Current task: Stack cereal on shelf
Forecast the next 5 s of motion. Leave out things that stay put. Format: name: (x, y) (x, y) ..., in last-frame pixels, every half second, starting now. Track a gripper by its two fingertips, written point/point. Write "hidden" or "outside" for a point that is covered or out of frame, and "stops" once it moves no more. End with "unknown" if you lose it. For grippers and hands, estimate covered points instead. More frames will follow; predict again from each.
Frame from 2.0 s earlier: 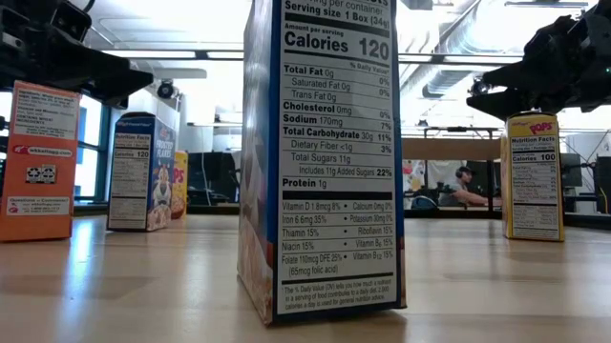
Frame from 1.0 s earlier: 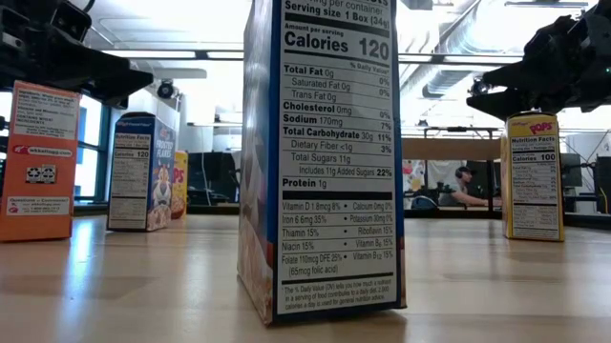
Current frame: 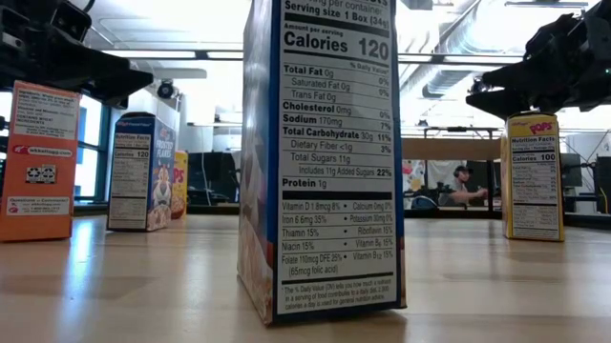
yellow Corn Pops cereal box: (533, 176) (533, 176) (533, 176) (533, 176) (533, 176) (533, 176) (533, 176) (533, 176) (530, 177) (520, 169) (501, 150)
robot's right gripper: (480, 80)/(465, 100) (484, 61)/(469, 82) (479, 9)/(465, 38) (474, 3)/(457, 27) (494, 7)/(461, 28) (527, 42)/(481, 59) (552, 82)/(497, 90) (555, 114)/(499, 118) (552, 137)/(501, 139) (541, 145)/(508, 146) (502, 110)/(482, 112)

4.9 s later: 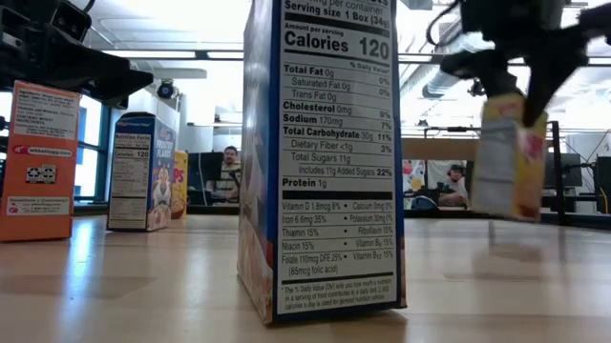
yellow Corn Pops cereal box: (509, 157) (471, 119) (432, 82) (403, 57) (409, 87) (404, 92) (400, 97) (402, 103) (408, 111) (411, 114) (412, 116)
robot's right gripper: (519, 125)/(496, 126) (449, 63)/(438, 64) (415, 38)/(414, 36) (407, 48)/(408, 45) (413, 76)/(412, 75) (405, 86)/(404, 86) (403, 85)/(403, 86) (403, 85)/(402, 86) (409, 97)/(408, 98) (412, 101)/(411, 102) (413, 101)/(412, 102)

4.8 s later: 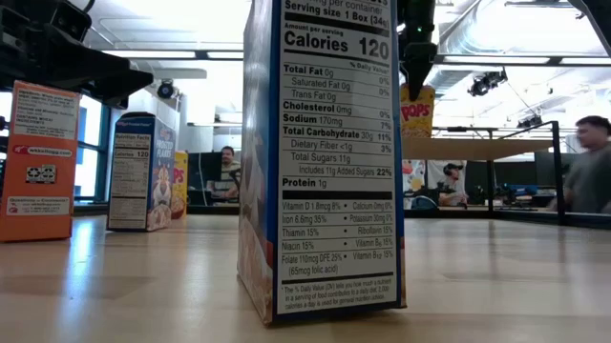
robot's left gripper: (153, 78)/(132, 67) (153, 78)/(132, 67) (153, 78)/(132, 67) (153, 78)/(132, 67) (153, 78)/(132, 67) (153, 78)/(132, 67) (153, 78)/(132, 67) (153, 78)/(132, 66) (155, 70)/(136, 58) (155, 67)/(135, 52) (160, 65)/(139, 45)
robot's right gripper: (413, 101)/(412, 102) (413, 101)/(412, 102) (416, 102)/(413, 103) (416, 98)/(414, 98) (424, 76)/(423, 75) (425, 32)/(425, 42) outside outside outside outside outside

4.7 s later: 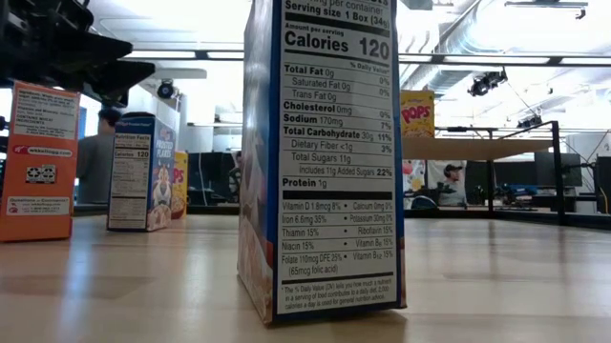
robot's left gripper: (155, 68)/(135, 51) (163, 63)/(146, 39) (157, 20)/outside outside (165, 1)/outside outside (127, 1)/outside (110, 44)/(38, 1) (98, 88)/(23, 59) (87, 114)/(12, 92) (89, 142)/(20, 130)
robot's right gripper: outside outside outside outside outside outside outside outside/(409, 10) stops

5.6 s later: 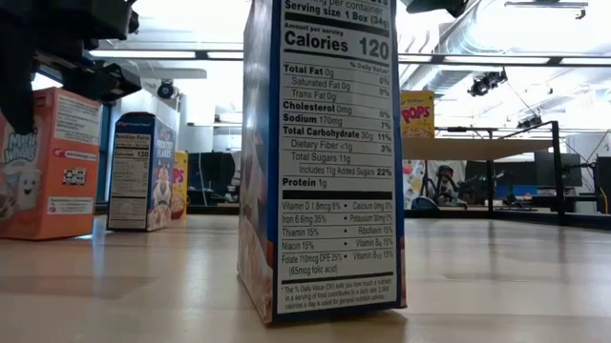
orange Mini-Wheats cereal box: (44, 165) (63, 111) (156, 37) (248, 4) hidden hidden hidden hidden hidden hidden hidden
robot's left gripper: (79, 142)/(34, 133) (98, 91)/(64, 76) (184, 8)/outside outside (284, 18)/(286, 13) (309, 30)/(313, 27) (320, 41)/(325, 39) (328, 65)/(332, 64) (331, 73)/(334, 73) (332, 82)/(336, 82) (331, 97)/(335, 97)
robot's right gripper: outside/(408, 12) outside/(408, 12) outside/(408, 11) (418, 1)/(412, 19) (444, 20)/(436, 38) (458, 39)/(450, 57) (448, 46)/(441, 62) (446, 42)/(439, 59) stops

